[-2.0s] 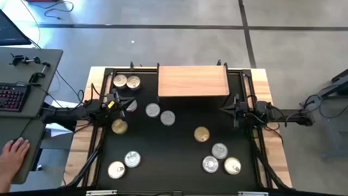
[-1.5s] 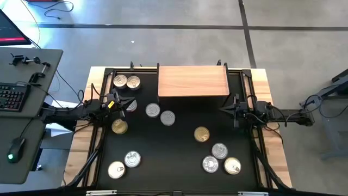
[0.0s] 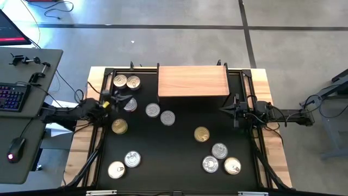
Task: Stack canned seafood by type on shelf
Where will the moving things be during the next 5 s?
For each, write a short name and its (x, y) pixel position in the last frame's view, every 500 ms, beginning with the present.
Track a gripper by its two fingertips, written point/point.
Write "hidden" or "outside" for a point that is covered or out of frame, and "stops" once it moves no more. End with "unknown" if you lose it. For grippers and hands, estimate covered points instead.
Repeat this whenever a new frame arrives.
left gripper: (133, 97)/(133, 96) (143, 92)/(143, 89) (145, 89)/(146, 82) (146, 90)/(147, 83) (141, 89)/(143, 82) (131, 88)/(132, 81) (124, 87)/(126, 79) (126, 88)/(129, 80) (130, 91)/(133, 82) stops
right gripper: (219, 108)/(219, 109) (219, 108)/(219, 109) (223, 102)/(223, 104) (224, 95)/(224, 99) (211, 103)/(213, 108) (200, 115)/(207, 119) (195, 123)/(205, 126) (196, 126)/(207, 129) (196, 128)/(208, 132) stops

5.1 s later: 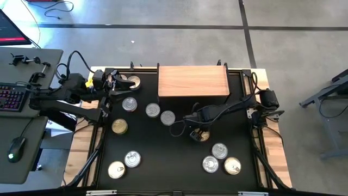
gold-lidded seafood can: (202, 134) (202, 133) (202, 133) (202, 133) (201, 133) (200, 133) (199, 133) (197, 133) (196, 134) (194, 134) (192, 134)
left gripper: (133, 91)/(135, 83) (150, 109)/(153, 102) (177, 127)/(179, 124) (193, 135)/(197, 129) (200, 139)/(205, 128) (199, 140)/(204, 127) (196, 140)/(202, 126) (195, 140)/(200, 127) (192, 140)/(197, 127) stops
right gripper: (196, 128)/(208, 132) (198, 125)/(208, 130) (203, 125)/(209, 133) (211, 128)/(214, 138) (216, 131)/(219, 141) (214, 130)/(218, 141) (214, 129)/(217, 140) (211, 130)/(214, 141) (198, 135)/(201, 145) (192, 132)/(195, 142) (191, 131)/(195, 142)

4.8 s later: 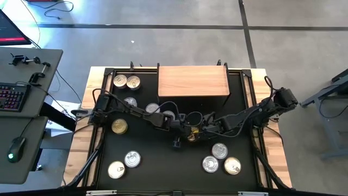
gold-lidded seafood can: (194, 134) (191, 134) (188, 135) (190, 132) (192, 129) (194, 127) hidden (200, 110) (211, 81) hidden hidden
left gripper: (191, 140)/(196, 127) (188, 140)/(193, 127) (185, 140)/(190, 128) (181, 137)/(185, 125) (171, 131)/(173, 119) (160, 125)/(162, 116) (155, 113)/(156, 109) (151, 107)/(152, 104) stops
right gripper: (191, 131)/(195, 142) (189, 131)/(194, 142) (186, 130)/(190, 142) (187, 127)/(192, 138) (189, 124)/(194, 135) (191, 121)/(196, 132) (190, 119)/(196, 130) (197, 106)/(200, 118) (209, 75)/(214, 87) (212, 69)/(218, 81) (212, 69)/(219, 81)

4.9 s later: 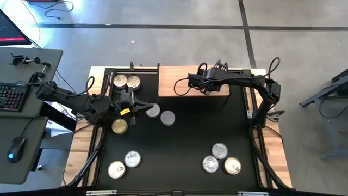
gold-lidded seafood can: (120, 126) (120, 126) (120, 126) (120, 126) hidden hidden hidden hidden (147, 136) (164, 136) (181, 137)
left gripper: (153, 107)/(153, 105) (154, 107)/(154, 106) (145, 115)/(145, 113) (136, 122)/(138, 119) (129, 127)/(132, 120) (122, 132)/(127, 122) (117, 133)/(126, 122) (119, 134)/(127, 123) (145, 142)/(151, 129) (160, 143)/(166, 129) (176, 144)/(181, 130)
right gripper: (212, 69)/(219, 81) (211, 68)/(220, 81) (196, 97)/(204, 108) (188, 116)/(194, 127) (190, 120)/(195, 131) (192, 124)/(196, 136) (197, 122)/(201, 134) (214, 103)/(216, 115) (220, 100)/(221, 111) (217, 103)/(218, 115) (213, 107)/(215, 119)

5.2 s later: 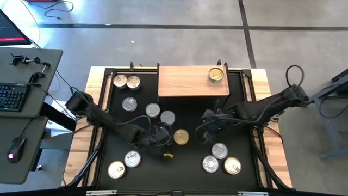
gold-lidded seafood can: (181, 137) (181, 137) (179, 139) (179, 139) (177, 143) (176, 143) (176, 143) (177, 144) (179, 144) (179, 145) hidden
left gripper: (169, 145)/(170, 132) (176, 144)/(177, 131) (176, 146)/(175, 132) (177, 145)/(175, 132) (179, 149)/(172, 136) (181, 149)/(171, 137) (181, 149)/(171, 137) (182, 150)/(172, 137) (183, 150)/(173, 138) (182, 150)/(173, 138) (179, 147)/(170, 135)
right gripper: (202, 118)/(206, 129) (185, 124)/(194, 131) (179, 130)/(189, 137) (181, 125)/(190, 132) (181, 127)/(190, 134) (178, 131)/(189, 138) (178, 131)/(189, 138) (177, 134)/(188, 141) stops

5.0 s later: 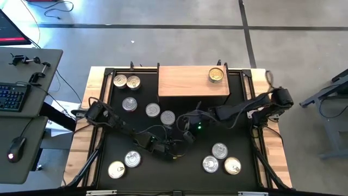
gold-lidded seafood can: hidden hidden hidden hidden hidden hidden hidden hidden hidden (201, 97) (214, 66)
left gripper: (179, 147)/(170, 135) (160, 133)/(156, 125) (154, 125)/(154, 122) (154, 125)/(154, 122) (153, 125)/(153, 122) (153, 125)/(153, 122) (153, 125)/(153, 123) (153, 125)/(153, 123) (153, 121)/(153, 119) (156, 118)/(157, 116) (172, 117)/(174, 114)
right gripper: (176, 137)/(186, 143) (184, 120)/(194, 126) (186, 107)/(196, 112) (186, 106)/(197, 110) (186, 104)/(198, 108) (186, 102)/(198, 106) (186, 102)/(199, 105) (186, 101)/(199, 103) (192, 99)/(199, 107) (200, 91)/(201, 104) (216, 59)/(213, 73)

